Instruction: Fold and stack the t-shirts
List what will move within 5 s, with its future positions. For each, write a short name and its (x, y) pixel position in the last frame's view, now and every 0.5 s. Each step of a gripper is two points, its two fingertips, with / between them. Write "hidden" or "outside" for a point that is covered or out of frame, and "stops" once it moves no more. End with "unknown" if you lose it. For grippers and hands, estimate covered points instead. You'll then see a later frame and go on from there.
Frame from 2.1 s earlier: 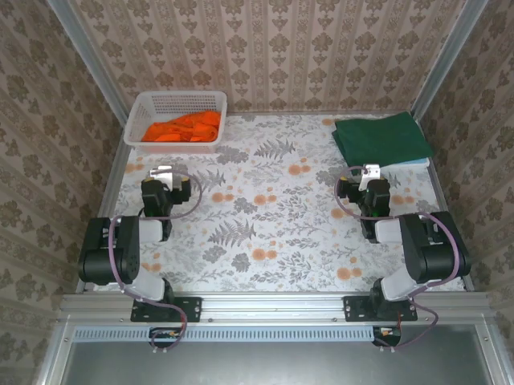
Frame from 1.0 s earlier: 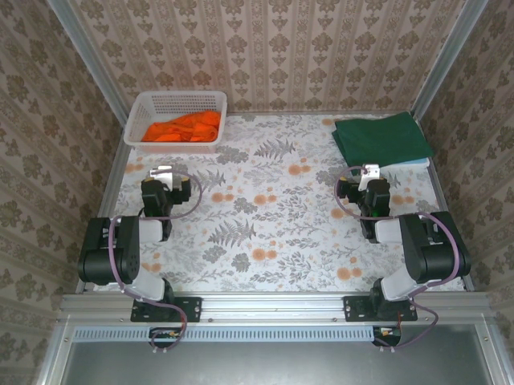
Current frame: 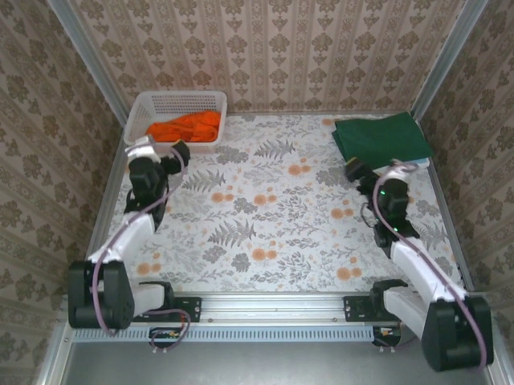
orange t-shirt: (186, 130) (186, 130) (184, 130) (157, 135) (189, 100) (221, 65) (252, 122) (277, 186) stops
white plastic basket: (177, 122) (177, 122) (175, 122) (150, 128) stops
robot's left gripper: (154, 152)/(179, 142) (179, 116)/(202, 108) (189, 136)/(202, 133) (163, 140)/(164, 140) (158, 113)/(159, 113) (191, 38)/(193, 38) (246, 85)/(262, 86) (214, 171)/(235, 166) (224, 196)/(239, 191) (233, 216)/(241, 214) (239, 206)/(239, 206)
robot's right gripper: (354, 160)/(372, 174) (277, 187)/(301, 186) (275, 188)/(299, 187) (277, 187)/(301, 186) (276, 188)/(300, 188) (278, 189)/(302, 188) (315, 174)/(340, 180) (330, 178)/(350, 190) (261, 195)/(277, 195) (261, 207)/(262, 207) (286, 193)/(288, 193)

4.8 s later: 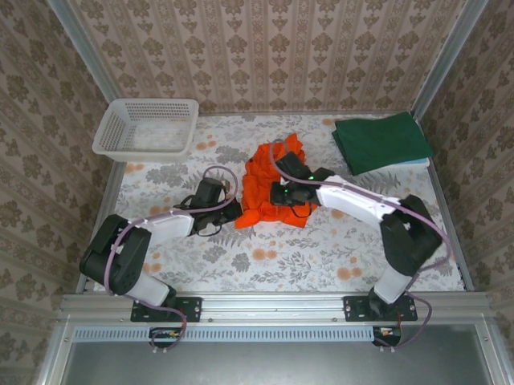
orange t-shirt: (277, 186) (282, 185) (285, 195) (267, 128) (279, 201) (277, 208) (277, 209) (277, 209) (285, 215) (288, 219) (288, 220)
robot's left gripper: (240, 210)/(240, 210) (215, 195)/(215, 195) (189, 170)/(189, 170) (161, 66)/(161, 66) (143, 180)/(149, 176) (213, 162)/(231, 158) (210, 147)/(225, 142) (224, 152)/(224, 152) (232, 154)/(232, 154) (233, 178)/(244, 178) (226, 162)/(245, 159)
robot's right gripper: (274, 199)/(277, 199) (333, 190)/(334, 191) (354, 171)/(355, 172) (371, 96)/(372, 97) (357, 189)/(366, 197) (319, 183)/(332, 190) (276, 213)/(289, 217) (259, 232)/(272, 234) (274, 244)/(284, 245) (294, 234)/(308, 239) (289, 224)/(304, 229)

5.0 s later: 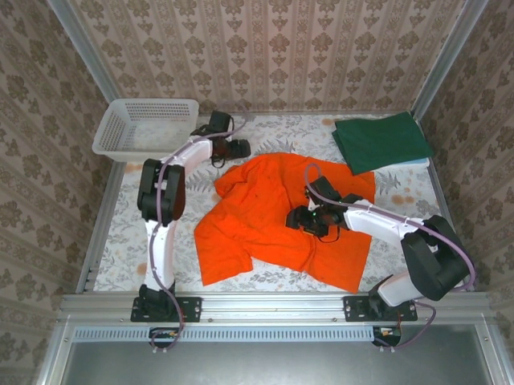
robot's left gripper: (226, 156)/(245, 152) (246, 168)/(249, 167) (254, 164)/(254, 164) (265, 202)/(278, 213) (264, 164)/(279, 166) (281, 184)/(295, 187) (276, 182)/(288, 185) (281, 181)/(282, 181) (278, 178)/(282, 180) (280, 178)/(282, 179) (277, 175)/(277, 175)
robot's right gripper: (289, 225)/(303, 230) (293, 221)/(308, 227) (293, 221)/(308, 227) (302, 222)/(317, 229) (304, 219)/(318, 226) stops

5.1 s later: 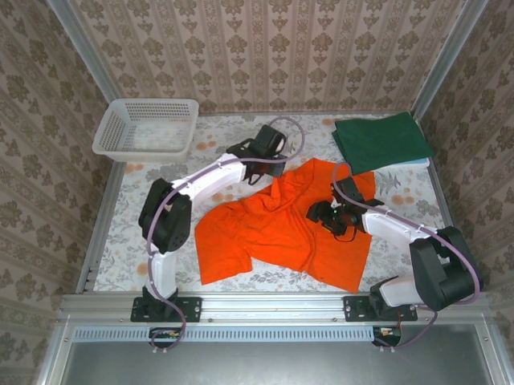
orange t-shirt: (292, 226) (285, 214) (276, 202) (274, 199) (274, 199) (278, 200) (288, 204) stops
robot's left gripper: (275, 164)/(275, 164) (235, 120)/(235, 120) (229, 106)/(229, 106) (216, 111)/(232, 113) (216, 194)/(229, 192) (240, 237)/(252, 238) (274, 248)/(287, 249) (215, 187)/(224, 180) (215, 189)/(222, 183) (221, 185)/(223, 183) (218, 181)/(218, 181)
robot's right gripper: (309, 217)/(322, 225) (308, 211)/(321, 220) (304, 206)/(317, 215) (304, 208)/(317, 216) (302, 232)/(317, 237) (318, 238)/(333, 243) (342, 225)/(356, 236) (303, 224)/(319, 230) (224, 246)/(242, 243) (208, 243)/(221, 240) (224, 246)/(225, 246)

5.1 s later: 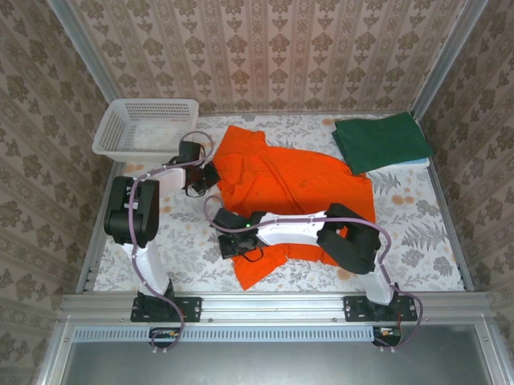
orange t-shirt: (290, 205) (285, 206) (283, 207) (283, 207) (283, 207) (283, 207) (283, 207) (284, 205) (287, 201) (288, 195) (288, 195)
robot's left gripper: (217, 180)/(217, 180) (206, 163)/(206, 163) (192, 174)/(204, 168) (229, 195)/(242, 194) (243, 265)/(254, 270) (240, 290)/(249, 297) (244, 289)/(245, 290) (246, 272)/(246, 272) (234, 220)/(234, 220) (200, 182)/(200, 182) (203, 182)/(203, 182)
robot's right gripper: (229, 249)/(229, 249) (224, 252)/(224, 252) (215, 253)/(229, 253) (309, 216)/(322, 224) (336, 235)/(352, 244) (332, 237)/(348, 245) (333, 237)/(349, 245) (334, 236)/(350, 245) (356, 234)/(367, 246) (359, 254)/(369, 265) (342, 258)/(352, 267)

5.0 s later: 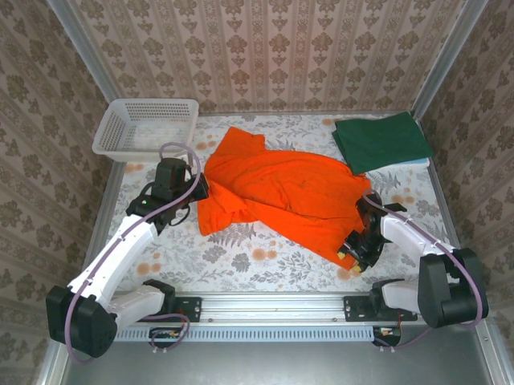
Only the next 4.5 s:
robot's left gripper: (203, 182)/(203, 182) (204, 182)/(204, 182) (205, 183)/(205, 183) (217, 194)/(217, 194) (244, 260)/(244, 260) (232, 262)/(232, 262) (214, 273)/(214, 273) (218, 269)/(218, 269) (224, 207)/(224, 207) (225, 168)/(229, 166)
robot's right gripper: (342, 258)/(352, 267) (344, 259)/(354, 269) (346, 266)/(351, 273) (350, 253)/(351, 253) (367, 236)/(367, 236) (363, 262)/(363, 262) (372, 254)/(373, 254) (372, 253)/(373, 254) (373, 230)/(374, 231) (373, 214)/(375, 218)

